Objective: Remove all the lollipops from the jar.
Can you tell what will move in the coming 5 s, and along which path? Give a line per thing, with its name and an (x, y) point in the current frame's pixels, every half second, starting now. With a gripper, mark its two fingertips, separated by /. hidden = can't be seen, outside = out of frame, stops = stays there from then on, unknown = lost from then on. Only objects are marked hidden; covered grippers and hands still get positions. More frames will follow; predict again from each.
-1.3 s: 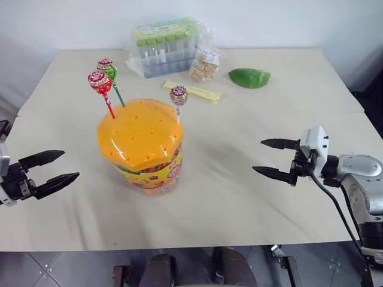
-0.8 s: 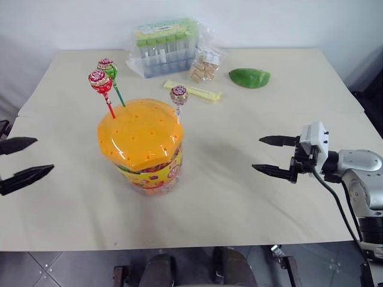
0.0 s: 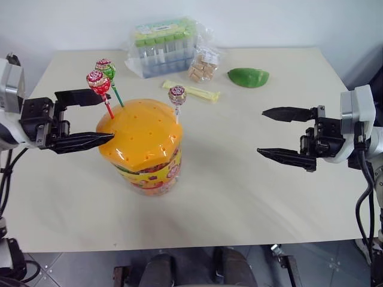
red lollipop: (101, 89) (102, 88) (99, 92) (75, 88) (30, 89) (28, 126) (41, 163) (44, 173) stops
green lollipop: (108, 77) (114, 78) (109, 81) (107, 79) (107, 79) (106, 79) (103, 79) (102, 79) (103, 78) (105, 77) (85, 36)
left gripper: (111, 97)/(114, 136) (121, 101)/(121, 140) (121, 109)/(121, 127) (100, 108)/(101, 112) (53, 108)/(53, 111) (43, 142)/(43, 144) (46, 170)/(47, 172) (57, 118)/(69, 135) (85, 84)/(99, 105) (117, 89)/(121, 100) (112, 49)/(114, 55)
right gripper: (262, 113)/(257, 149) (265, 114)/(258, 150) (266, 111)/(258, 148) (267, 108)/(259, 145) (266, 108)/(259, 144) (263, 111)/(258, 147) (262, 112)/(257, 148) (264, 108)/(259, 144) (269, 103)/(262, 141) (273, 99)/(266, 139) (271, 95)/(265, 139)

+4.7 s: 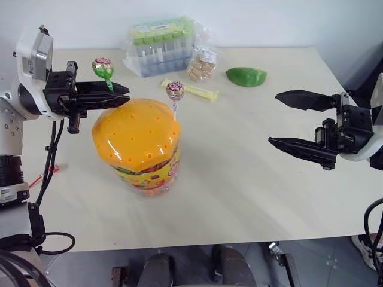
red lollipop: (47, 173) (46, 173) (44, 175) (45, 174) (42, 175) (42, 175) (36, 179) (36, 179) (38, 178) (36, 180) (39, 179)
green lollipop: (106, 77) (71, 8) (59, 138) (60, 197) (53, 204) (53, 204) (48, 207) stops
brown lollipop with white stick: (175, 96) (169, 97) (171, 98) (171, 98) (169, 98) (169, 98) (163, 99) (161, 96) (183, 30) (273, 112) (278, 149)
left gripper: (130, 90)/(130, 98) (99, 21)/(102, 26) (67, 149)/(68, 151) (57, 201)/(59, 204) (54, 154)/(78, 167) (58, 96)/(66, 129) (67, 95)/(68, 141) (73, 96)/(74, 142) (84, 94)/(80, 141) (75, 108)/(69, 150) (71, 128)/(71, 160)
right gripper: (275, 97)/(268, 139) (267, 94)/(263, 139) (263, 94)/(262, 136) (255, 93)/(254, 134) (258, 94)/(257, 134) (215, 88)/(215, 126) (169, 91)/(166, 129) (154, 98)/(153, 109) (171, 38)/(170, 44) (266, 117)/(266, 120) (274, 150)/(272, 152)

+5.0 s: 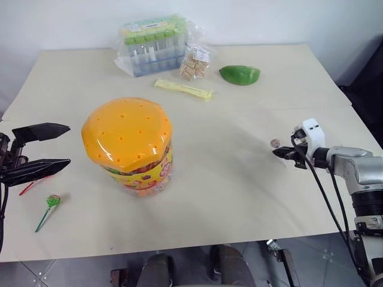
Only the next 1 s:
brown lollipop with white stick: (278, 149) (270, 151) (262, 153)
left gripper: (71, 128)/(71, 160) (58, 138)/(65, 167) (45, 150)/(57, 175)
right gripper: (274, 150)/(272, 152) (254, 153)/(251, 169) (235, 155)/(231, 183)

